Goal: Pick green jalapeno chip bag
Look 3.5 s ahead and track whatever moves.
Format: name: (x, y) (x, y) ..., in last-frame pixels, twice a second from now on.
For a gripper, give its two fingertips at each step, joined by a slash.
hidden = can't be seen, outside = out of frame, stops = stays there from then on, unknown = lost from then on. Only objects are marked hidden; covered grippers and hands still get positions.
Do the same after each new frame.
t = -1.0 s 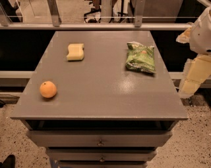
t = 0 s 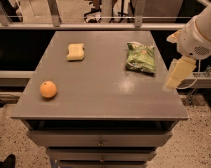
green jalapeno chip bag: (141, 58) (141, 58) (141, 58) (141, 58) (141, 57) (140, 56) (140, 55) (140, 44)
robot gripper with yellow fingers: (167, 89)/(167, 39) (155, 80)/(163, 38) (149, 75)/(161, 39) (144, 71)/(158, 43) (141, 67)/(151, 48) (140, 62)/(146, 52) (143, 54)/(145, 51) (146, 43)/(147, 39)

